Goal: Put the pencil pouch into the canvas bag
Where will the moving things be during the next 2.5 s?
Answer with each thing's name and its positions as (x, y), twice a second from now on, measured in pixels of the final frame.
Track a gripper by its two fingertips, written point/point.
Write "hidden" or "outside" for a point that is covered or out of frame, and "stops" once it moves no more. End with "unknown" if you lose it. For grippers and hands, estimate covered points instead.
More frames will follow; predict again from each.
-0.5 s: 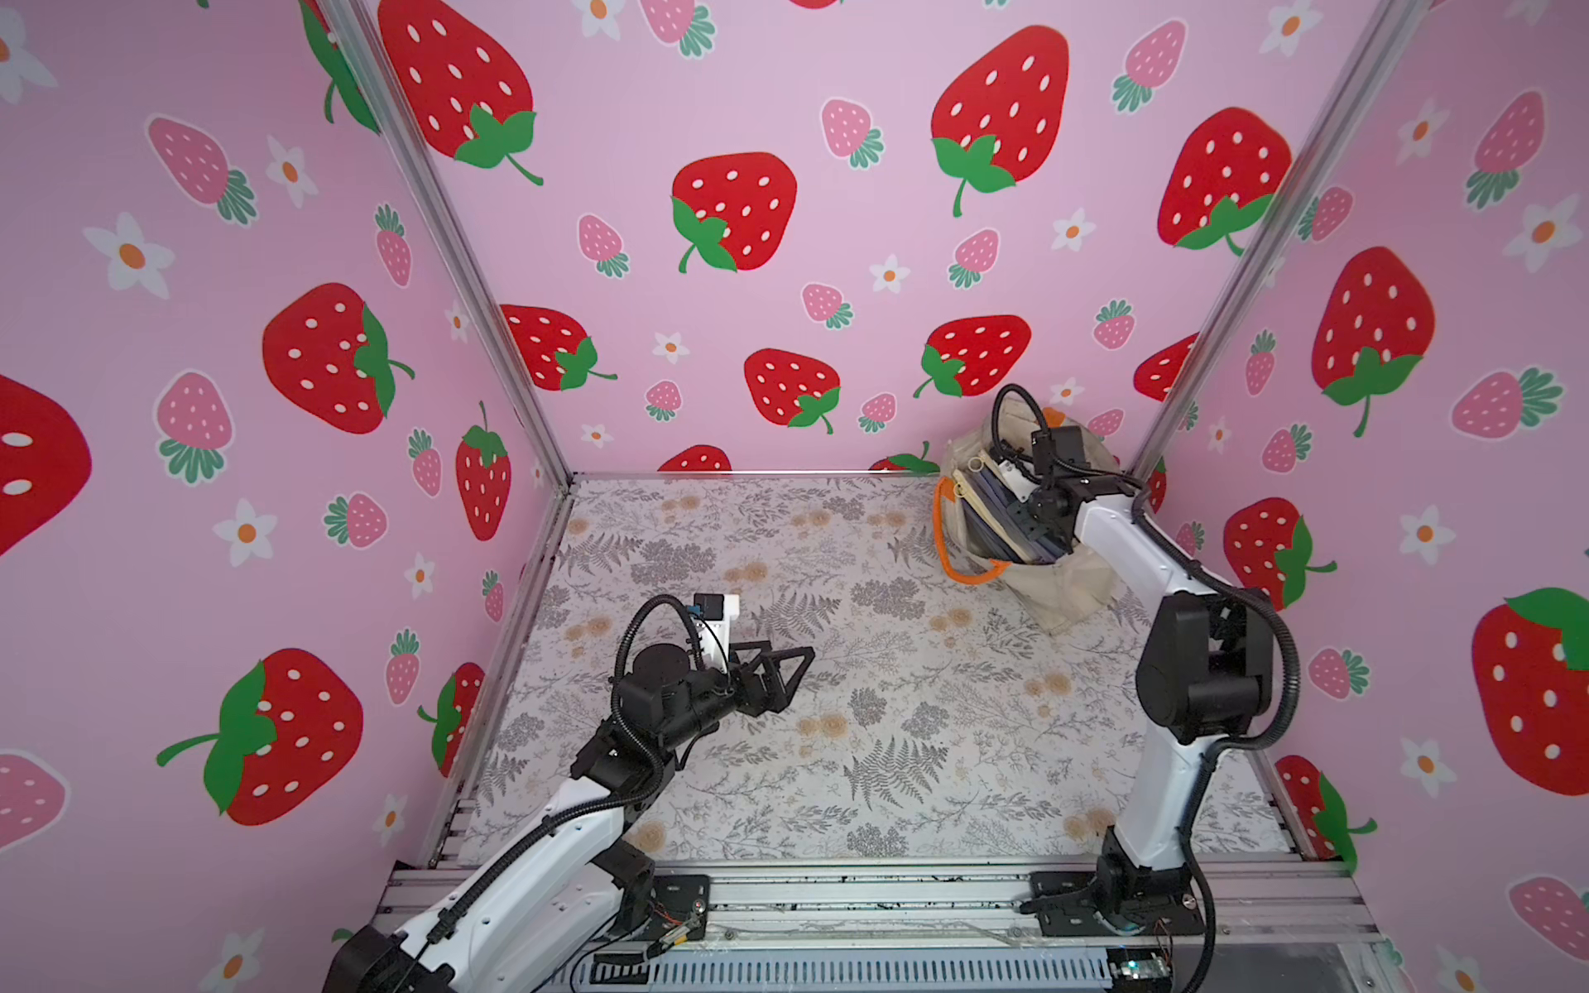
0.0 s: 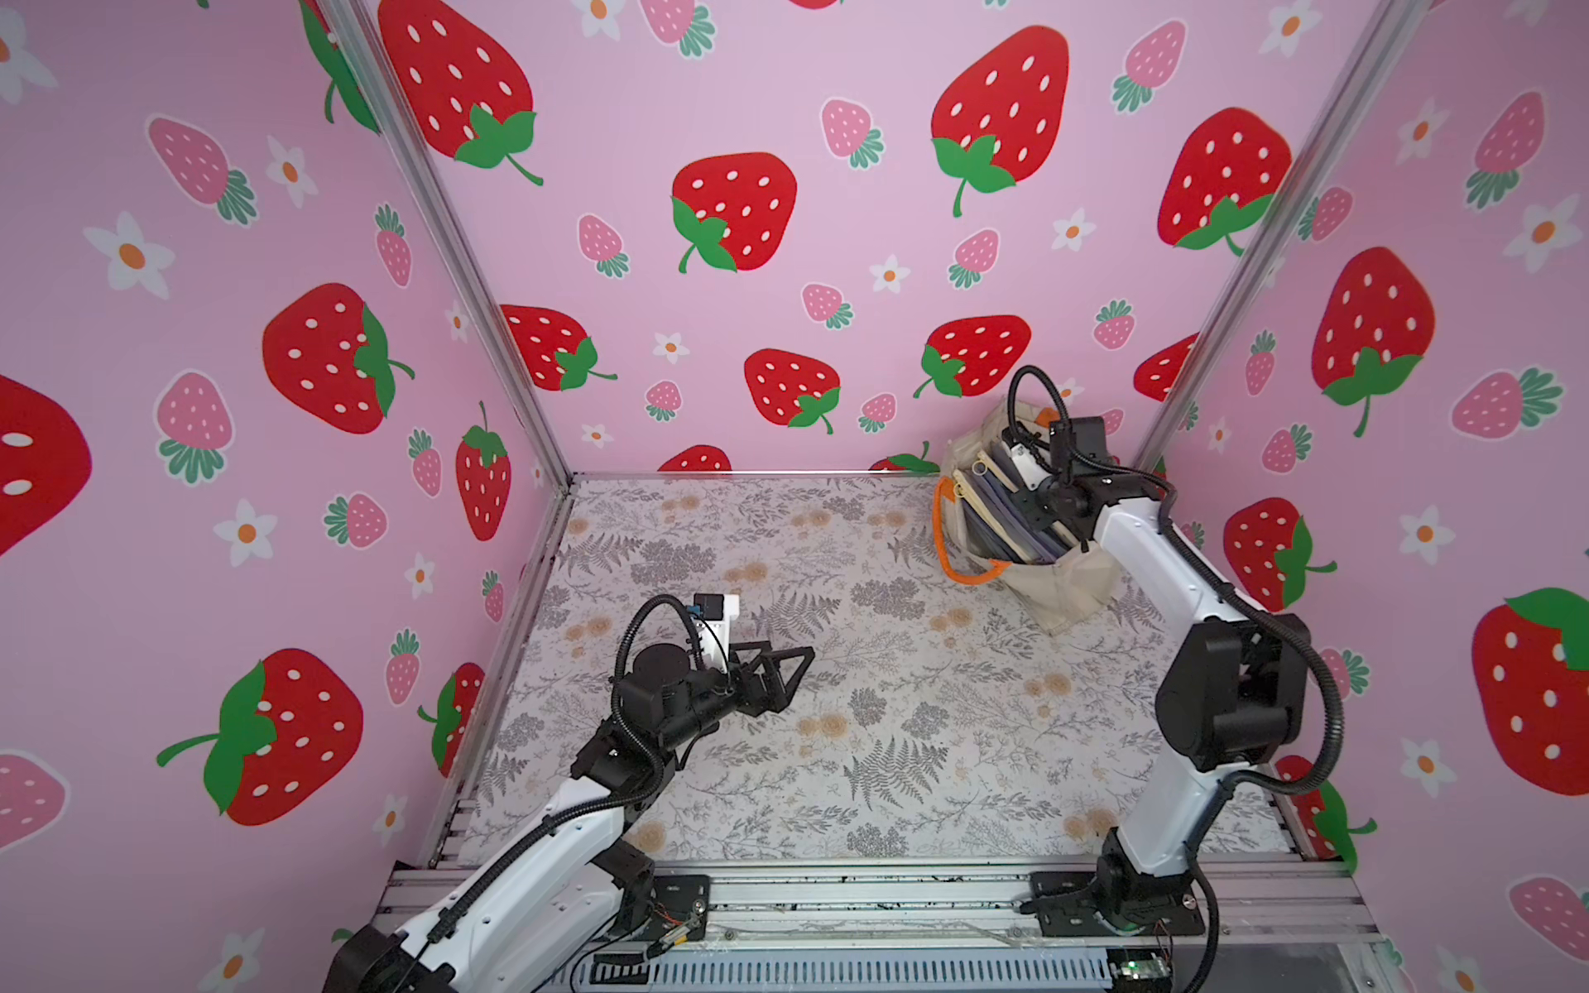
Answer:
robot's left gripper: (770, 645)/(811, 652) (767, 653)/(811, 654) (709, 656)/(769, 645) (609, 650)/(679, 628) (613, 629)/(677, 616) (612, 626)/(671, 614)
robot's right gripper: (1032, 495)/(1040, 490) (1029, 500)/(1050, 488) (1054, 589)/(1128, 576) (1064, 648)/(1133, 652) (1072, 623)/(1136, 632) (1066, 616)/(1129, 623)

